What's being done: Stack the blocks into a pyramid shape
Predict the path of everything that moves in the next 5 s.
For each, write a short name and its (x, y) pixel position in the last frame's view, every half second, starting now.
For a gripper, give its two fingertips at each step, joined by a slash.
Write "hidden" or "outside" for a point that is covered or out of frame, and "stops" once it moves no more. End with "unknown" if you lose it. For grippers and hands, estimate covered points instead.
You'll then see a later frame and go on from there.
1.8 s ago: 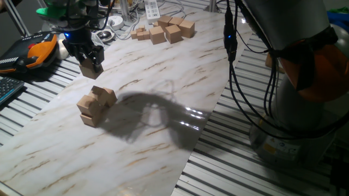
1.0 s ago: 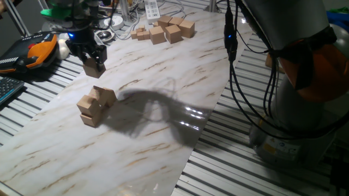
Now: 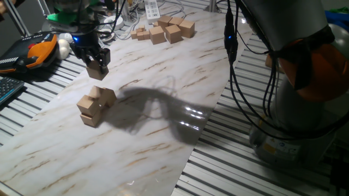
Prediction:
wooden cube: (98, 70) (102, 69) (108, 71) (111, 77) (113, 81) stops
gripper: (92, 67)/(103, 70) (94, 66)/(105, 70) (101, 68)/(112, 71) (106, 76)/(117, 79) (107, 77)/(118, 81) (107, 79)/(117, 82) (106, 79)/(117, 83) (102, 75)/(119, 80) (96, 67)/(116, 72) (89, 66)/(109, 71) (89, 73)/(104, 78)

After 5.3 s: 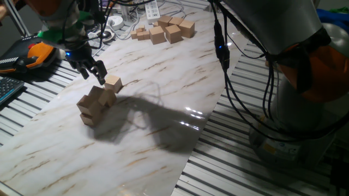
gripper: (87, 77)/(101, 82) (85, 83)/(100, 88) (83, 84)/(101, 90) (84, 86)/(102, 93) (87, 88)/(102, 94) (87, 88)/(102, 95) (88, 89)/(102, 95) (88, 90)/(103, 96) (89, 91)/(103, 97) (90, 91)/(103, 97) (92, 93)/(102, 97)

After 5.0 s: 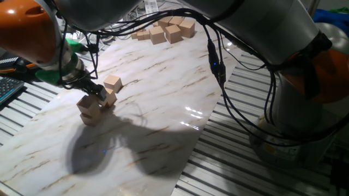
gripper: (92, 93)/(102, 97) (93, 92)/(103, 96) (92, 92)/(102, 95) (91, 87)/(102, 89) (91, 88)/(102, 91) stops

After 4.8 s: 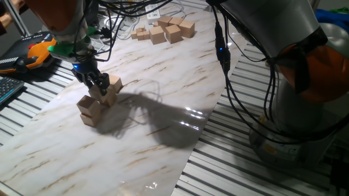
gripper: (93, 89)/(103, 92) (93, 89)/(103, 93) (93, 89)/(103, 92) (93, 89)/(103, 93) (93, 89)/(103, 93) (93, 89)/(104, 93) (92, 89)/(105, 93) (90, 87)/(107, 92) (88, 85)/(106, 91) (84, 85)/(102, 92) (82, 89)/(100, 96)

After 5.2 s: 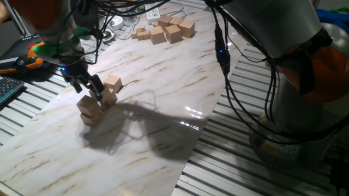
gripper: (80, 90)/(99, 97) (79, 91)/(99, 98) (81, 92)/(97, 99) (81, 95)/(96, 101) (78, 94)/(97, 102) (81, 97)/(95, 103) (81, 98)/(95, 105) (82, 100)/(94, 105) (83, 100)/(93, 105) (83, 99)/(93, 103) (83, 97)/(94, 100)

